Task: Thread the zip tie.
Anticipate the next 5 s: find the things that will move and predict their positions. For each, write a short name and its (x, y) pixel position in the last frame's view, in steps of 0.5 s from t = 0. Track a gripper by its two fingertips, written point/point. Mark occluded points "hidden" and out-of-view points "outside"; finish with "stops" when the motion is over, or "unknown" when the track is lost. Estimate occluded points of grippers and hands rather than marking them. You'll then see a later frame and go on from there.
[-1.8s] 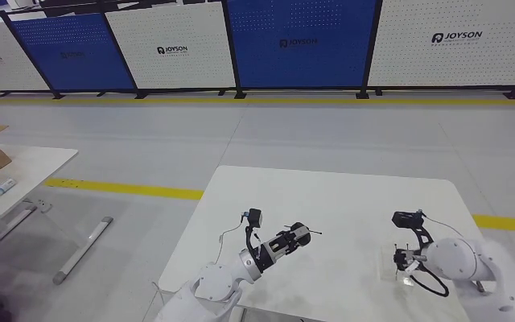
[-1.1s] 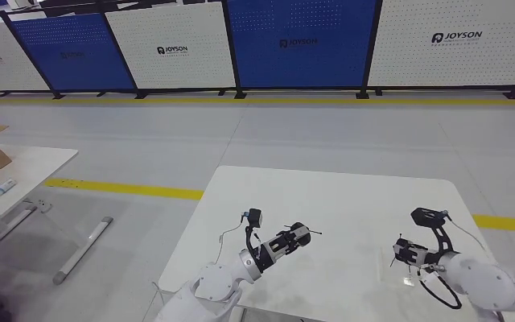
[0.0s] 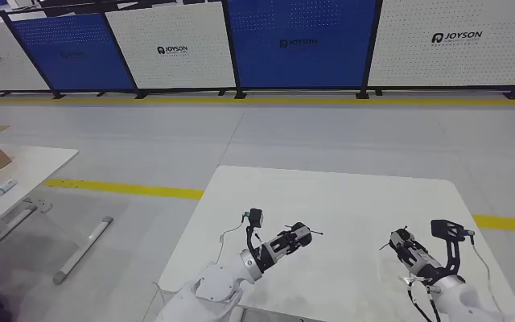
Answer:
black zip tie: (304, 229) (315, 235) (315, 235) (315, 235) (315, 235) (315, 235) (317, 237) (318, 240) (319, 241) (319, 242) (321, 245)
black zip tie: (394, 239) (391, 236) (394, 234) (396, 232) (397, 232) (386, 232) (370, 233) (371, 233) (376, 237) (381, 244) (379, 252)
robot's left gripper: (310, 227)/(310, 226) (322, 232)/(322, 232) (322, 232)/(322, 232) (322, 232)/(322, 232) (322, 232)/(322, 232) (322, 232)/(322, 232) (322, 232)/(322, 232) (324, 238)/(325, 238) stops
robot's right gripper: (390, 233)/(390, 233) (388, 228)/(388, 228) (388, 228)/(388, 228) (393, 225)/(393, 225) (393, 225)/(393, 225) (390, 224)/(390, 224) (367, 226)/(367, 226) (367, 226)/(367, 226) (367, 225)/(367, 226) (379, 245)/(379, 245) (374, 247)/(374, 247)

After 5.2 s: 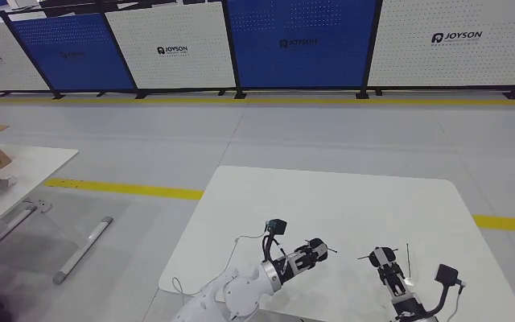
black zip tie: (378, 254) (370, 256) (365, 255) (360, 251) (355, 248) stops
robot's right gripper: (374, 247)/(374, 247) (373, 248)/(373, 248) (360, 248)/(360, 248) (360, 243)/(360, 243) (353, 241)/(354, 241) (354, 241)/(355, 241) (353, 241)/(353, 241) (355, 242)/(355, 242) (351, 242)/(351, 242) (357, 241)/(357, 241) (351, 241)/(351, 241)

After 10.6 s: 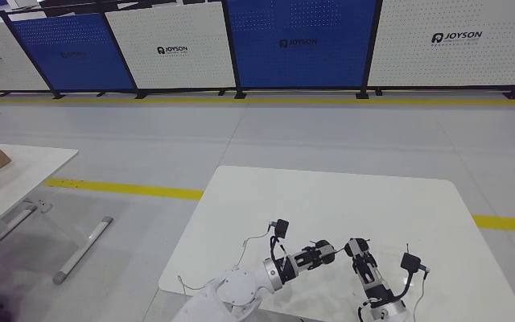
black zip tie: (350, 246) (359, 250) (360, 250) (360, 252) (362, 253) (361, 251) (360, 251) (360, 253) (360, 252) (358, 249) (357, 248)
robot's left gripper: (334, 246)/(334, 246) (334, 243)/(334, 243) (333, 242)/(333, 242) (331, 239)/(331, 239) (332, 240)/(332, 240) (329, 237)/(329, 237) (331, 236)/(331, 236) (330, 237)/(331, 237) (331, 239)/(331, 239) (328, 234)/(329, 234) (326, 233)/(326, 233)

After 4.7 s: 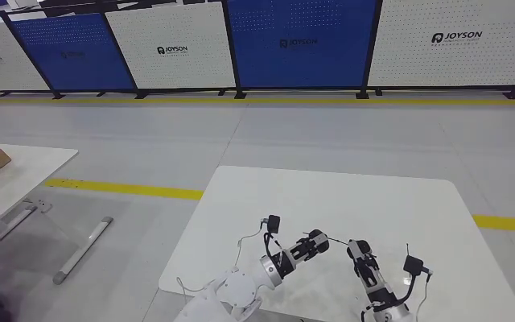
black zip tie: (321, 237) (320, 236) (320, 236) (320, 237) (322, 239) (323, 242) (323, 245) (322, 247) (321, 249) (320, 248) (319, 245)
robot's left gripper: (327, 234)/(327, 233) (325, 233)/(326, 232) (326, 232)/(326, 232) (326, 233)/(327, 233) (328, 235)/(328, 235) (329, 236)/(329, 236) (336, 246)/(336, 246) (335, 249)/(335, 249) (331, 247)/(332, 247) (329, 247)/(329, 247) (327, 243)/(328, 243)
robot's right gripper: (348, 240)/(353, 241) (350, 240)/(352, 241) (351, 241)/(351, 241) (351, 241)/(351, 241) (351, 241)/(351, 241) (351, 241)/(351, 241) (349, 242)/(349, 242) (347, 244)/(347, 244) (345, 245)/(345, 245) stops

